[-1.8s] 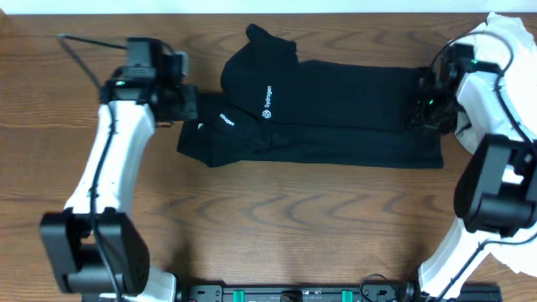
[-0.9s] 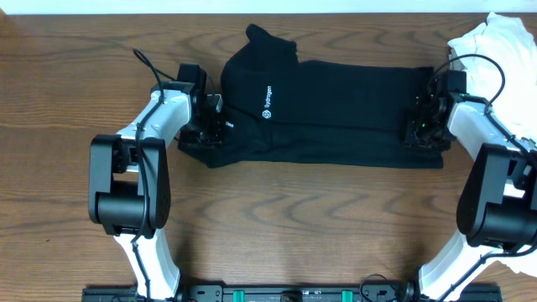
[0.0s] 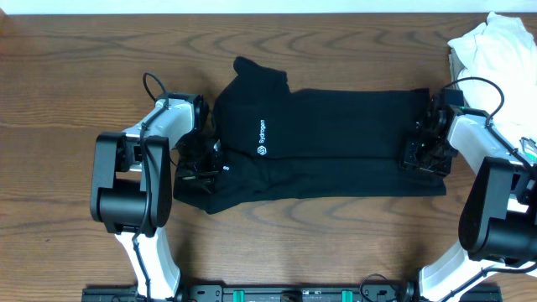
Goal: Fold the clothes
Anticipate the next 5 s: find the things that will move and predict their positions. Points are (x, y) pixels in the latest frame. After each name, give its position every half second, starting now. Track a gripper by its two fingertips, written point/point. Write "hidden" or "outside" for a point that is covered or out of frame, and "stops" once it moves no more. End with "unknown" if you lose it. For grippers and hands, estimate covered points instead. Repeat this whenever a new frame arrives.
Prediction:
robot's left gripper: (214, 191)/(215, 191) (208, 180)/(210, 180) (203, 157)/(208, 157) (202, 157)/(207, 157) (202, 159)/(207, 158) (202, 158)/(207, 157) (202, 158)/(207, 157) (210, 131)/(217, 132) (203, 96)/(235, 97) (202, 71)/(231, 69) (213, 90)/(238, 88)
robot's right gripper: (401, 168)/(422, 175) (418, 155)/(441, 164) (425, 175)/(446, 185) (421, 178)/(439, 187) (430, 181)/(430, 181) (431, 150)/(432, 151) (431, 145)/(442, 153) (421, 145)/(429, 149) (414, 110)/(445, 121) (412, 113)/(451, 124) (413, 116)/(449, 126)

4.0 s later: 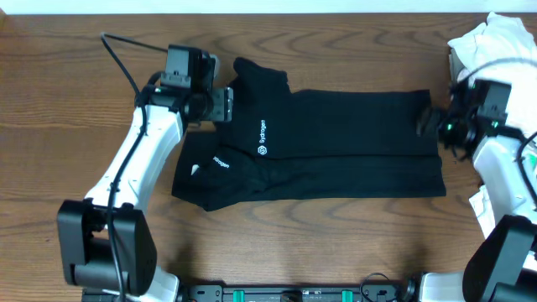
robot's left gripper: (204, 99)/(234, 101) (201, 68)/(231, 67) (212, 89)/(238, 86) (233, 98)/(243, 98) (229, 98)/(234, 98) (229, 102)/(234, 101) stops
robot's right gripper: (415, 114)/(442, 124) (412, 113)/(451, 124) (413, 116)/(449, 126) (415, 119)/(446, 128) (427, 98)/(451, 103) (409, 93)/(439, 100) (411, 87)/(431, 91) (413, 91)/(429, 94) (412, 95)/(433, 98) (420, 99)/(420, 99) (425, 110)/(425, 110)

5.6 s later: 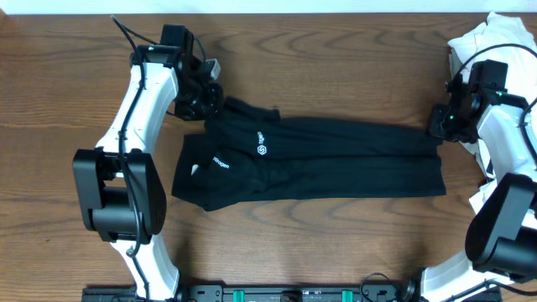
black t-shirt: (303, 159) (302, 168) (301, 173) (301, 176) (301, 177) (301, 178) (301, 182) (300, 180) (299, 175) stops
robot's left gripper: (219, 116)/(220, 116) (213, 137)/(214, 137) (214, 156)/(215, 156) (221, 183)/(222, 183) (218, 183)/(221, 183) (219, 196)/(223, 196) (214, 204)/(217, 203) (206, 187)/(216, 187) (193, 155)/(204, 154) (201, 136)/(219, 135) (216, 146)/(231, 145)
robot's right gripper: (435, 131)/(435, 131) (446, 143)/(446, 143) (444, 158)/(446, 158) (440, 158)/(447, 161) (415, 153)/(421, 155) (415, 156)/(421, 158) (417, 170)/(425, 172) (418, 172)/(427, 176) stops

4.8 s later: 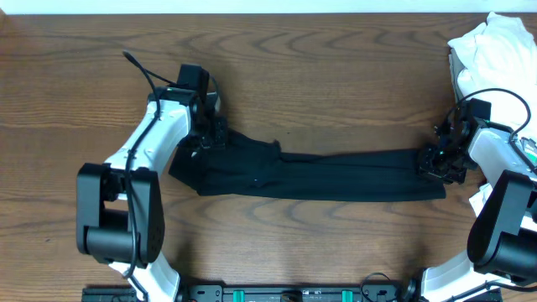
robot's left gripper: (212, 145)/(229, 144) (220, 146)/(229, 145) (219, 147)/(231, 146) (228, 147)/(229, 147) (233, 112)/(235, 111) (228, 112)/(236, 112) (230, 126)/(238, 126) (230, 126)/(240, 127) (224, 122)/(237, 123) (231, 123)/(243, 125) (238, 124)/(245, 125)
robot's right gripper: (419, 172)/(429, 176) (419, 172)/(429, 176) (419, 172)/(429, 176) (420, 172)/(429, 176) (431, 139)/(445, 144) (431, 140)/(446, 146) stops

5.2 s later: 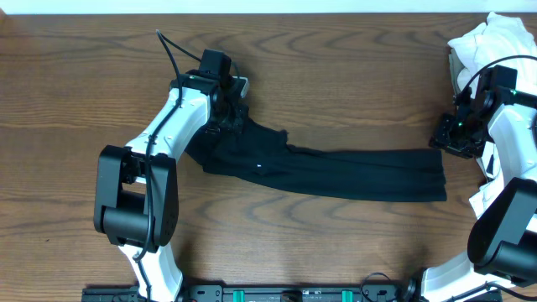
black t-shirt: (305, 166) (301, 159) (301, 157) (300, 157) (300, 157) (305, 151) (311, 143) (315, 143) (311, 149) stops
robot's left gripper: (240, 125)/(241, 125) (238, 94)/(239, 94) (239, 83)/(240, 83) (239, 83)/(240, 83) (239, 83)/(240, 83) (239, 82)/(240, 83) (229, 62)/(229, 62) (227, 77)/(228, 77) (227, 84)/(228, 84) stops
robot's right gripper: (431, 143)/(445, 149) (433, 147)/(449, 154) (441, 157)/(460, 167) (430, 174)/(445, 182) (428, 175)/(443, 182) (433, 176)/(433, 176) (458, 113)/(458, 113) (460, 121)/(460, 121) (455, 124)/(465, 129) (454, 118)/(470, 125) (419, 121)/(435, 127)

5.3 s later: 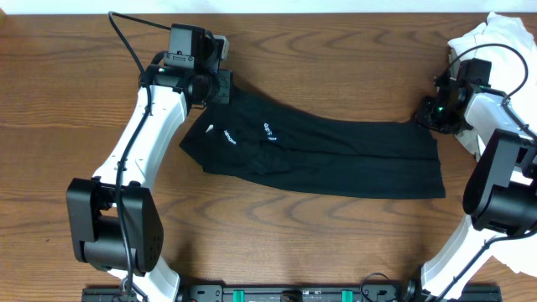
black t-shirt: (308, 152) (308, 152) (314, 139) (315, 143) (311, 153) (310, 157) (308, 159) stops
robot's left gripper: (227, 84)/(228, 84) (227, 84)/(228, 84) (228, 66)/(229, 66) (227, 86)/(227, 86) (224, 108)/(225, 108) (222, 124)/(223, 124) (223, 142)/(224, 142) (223, 150)/(224, 150) (223, 151)/(224, 151) (222, 155)/(224, 155) (218, 144)/(219, 144)
robot's right gripper: (413, 118)/(425, 122) (419, 122)/(419, 122) (441, 100)/(441, 100) (448, 101)/(448, 101) (463, 127)/(463, 127) (466, 143)/(466, 143) (454, 153)/(468, 158) (438, 146)/(449, 150) (428, 163)/(435, 167) (429, 175)/(441, 181) (429, 174)/(441, 180)

